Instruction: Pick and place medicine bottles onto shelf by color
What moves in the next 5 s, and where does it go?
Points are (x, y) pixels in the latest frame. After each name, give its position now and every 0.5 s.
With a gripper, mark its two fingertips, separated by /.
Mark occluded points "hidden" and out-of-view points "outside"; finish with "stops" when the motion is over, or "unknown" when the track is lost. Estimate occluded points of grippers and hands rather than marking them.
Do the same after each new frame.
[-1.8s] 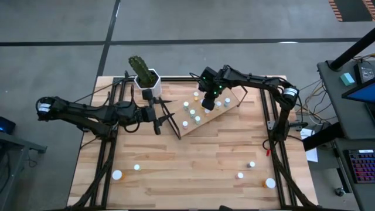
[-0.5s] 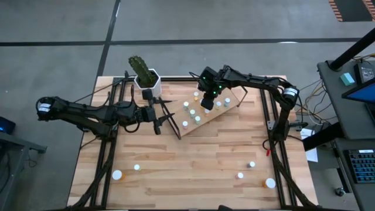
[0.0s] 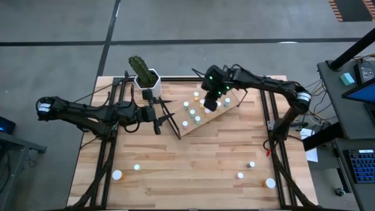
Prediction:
robot's left gripper: (172, 101)/(174, 112) (172, 102)/(175, 112) (174, 105)/(176, 116) (176, 104)/(178, 115) (177, 105)/(180, 116) (177, 105)/(180, 116) (177, 105)/(180, 116) (176, 104)/(178, 116) (170, 103)/(172, 114) (165, 101)/(167, 112) (158, 99)/(161, 110)
robot's right gripper: (205, 98)/(205, 98) (215, 136)/(215, 136) (235, 164)/(235, 164) (246, 182)/(244, 174) (241, 182)/(239, 173) (240, 179)/(239, 175) (232, 165)/(232, 160) (211, 131)/(211, 127) (193, 113)/(193, 108) (184, 108)/(184, 104) (178, 108)/(179, 105)

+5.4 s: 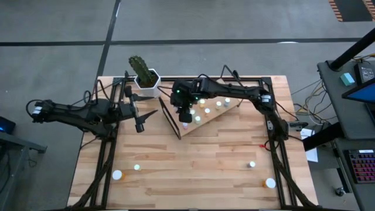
robot's left gripper: (154, 98)/(158, 109) (154, 98)/(158, 109) (154, 98)/(158, 109) (155, 98)/(158, 109) (155, 98)/(158, 109) (155, 98)/(158, 110) (164, 102)/(167, 113) (175, 108)/(177, 119) (169, 116)/(174, 122) (141, 162)/(150, 166) (134, 164)/(144, 169)
robot's right gripper: (177, 112)/(177, 108) (178, 114)/(178, 111) (178, 116)/(178, 112) (178, 116)/(178, 112) (178, 117)/(178, 111) (188, 112)/(188, 108) (208, 120)/(208, 119) (219, 124)/(219, 123) (228, 126)/(228, 124) (231, 123)/(231, 122) (231, 124)/(231, 122)

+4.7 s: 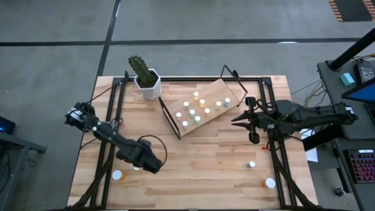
robot's left gripper: (135, 161)/(144, 165) (134, 165)/(143, 170) (134, 166)/(141, 169) (138, 170)/(141, 172) (181, 172)/(183, 174) (200, 127)/(201, 131) (209, 94)/(210, 98) (210, 87)/(211, 91) (207, 92)/(208, 96) (205, 107)/(205, 112) (208, 109)/(208, 114)
robot's right gripper: (231, 124)/(231, 122) (231, 124)/(231, 122) (231, 124)/(231, 122) (231, 124)/(231, 123) (231, 125)/(231, 123) (237, 123)/(237, 122) (239, 123)/(238, 121) (238, 123)/(238, 121) (227, 110)/(228, 108) (215, 118)/(216, 108) (211, 119)/(212, 111)

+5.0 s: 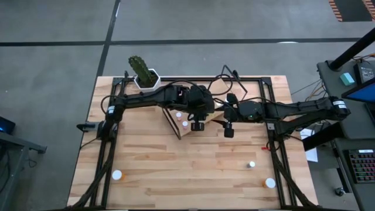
small yellow-green bottle: hidden hidden hidden (214, 116) (214, 119) (214, 122) (214, 124) (213, 123) (209, 123) stops
robot's left gripper: (208, 109)/(208, 114) (209, 110)/(209, 114) (209, 109)/(209, 117) (207, 117)/(206, 127) (211, 118)/(212, 128) (212, 119)/(213, 129) (214, 120)/(214, 127) (214, 122)/(214, 126) (207, 122)/(208, 125) stops
robot's right gripper: (211, 119)/(212, 111) (211, 117)/(212, 113) (212, 117)/(212, 113) (218, 122)/(218, 118) (219, 126)/(219, 122) (212, 127)/(212, 123) (212, 127)/(212, 123) (212, 127)/(212, 122) (214, 128)/(214, 119) (208, 126)/(209, 117) (207, 123)/(208, 118)

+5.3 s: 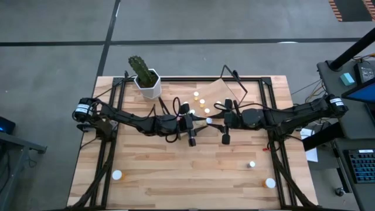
small yellow-green bottle: (209, 122) (212, 99) (211, 93) (214, 92) (215, 93) (214, 93) (214, 95) (213, 97) stops
robot's left gripper: (207, 120)/(208, 125) (194, 112)/(195, 121) (183, 107)/(185, 117) (178, 106)/(180, 115) (176, 105)/(178, 114) (176, 105)/(178, 114) (176, 105)/(178, 114) (176, 104)/(178, 114) (176, 104)/(178, 114) (176, 104)/(178, 114) (179, 110)/(180, 119)
robot's right gripper: (207, 123)/(208, 118) (209, 100)/(212, 96) (209, 94)/(211, 91) (212, 93)/(215, 90) (214, 92)/(216, 90) (212, 92)/(215, 90) (212, 93)/(215, 91) (211, 95)/(214, 93) (210, 96)/(214, 94) (210, 96)/(215, 93) (210, 105)/(212, 100)

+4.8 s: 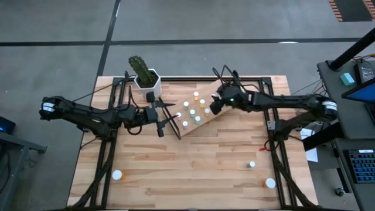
large orange pill bottle: (118, 175) (118, 175) (118, 175) (118, 175) hidden hidden hidden (167, 189) (181, 170) (193, 138) (197, 117)
robot's left gripper: (176, 105)/(178, 114) (183, 120)/(183, 128) (145, 169)/(150, 173) (112, 178)/(123, 181) (110, 172)/(122, 175) (112, 175)/(122, 178) (114, 177)/(122, 179) (143, 186)/(149, 191) (178, 167)/(180, 175) (191, 132)/(192, 141) (194, 108)/(195, 116)
robot's right gripper: (212, 96)/(216, 92) (215, 117)/(216, 111) (221, 120)/(221, 114) (221, 121)/(220, 115) (221, 122)/(220, 116) (221, 122)/(220, 116) (221, 122)/(220, 116) (221, 122)/(220, 116) (221, 122)/(221, 117) (224, 122)/(224, 117) (228, 122)/(228, 116)

